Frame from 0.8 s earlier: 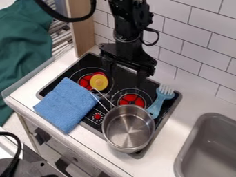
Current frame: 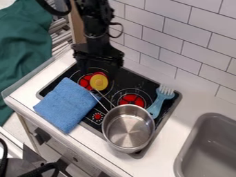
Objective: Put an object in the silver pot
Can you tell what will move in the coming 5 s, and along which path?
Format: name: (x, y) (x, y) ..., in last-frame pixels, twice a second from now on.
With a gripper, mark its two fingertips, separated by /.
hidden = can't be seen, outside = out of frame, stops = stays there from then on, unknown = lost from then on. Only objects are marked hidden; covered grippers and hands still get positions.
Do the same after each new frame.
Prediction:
red and yellow toy fruit half: (99, 81) (99, 81) (101, 81) (104, 80) (105, 65) (116, 85) (118, 113) (129, 124) (130, 124) (127, 125) (125, 126)
black robot gripper: (83, 75)/(113, 78) (86, 78)/(113, 82) (89, 81)/(114, 84) (92, 81)/(116, 83) (93, 69)/(118, 72) (101, 87)/(130, 93) (103, 114)/(133, 123) (114, 124)/(143, 134) (115, 112)/(145, 123) (112, 99)/(144, 110) (110, 91)/(143, 102)

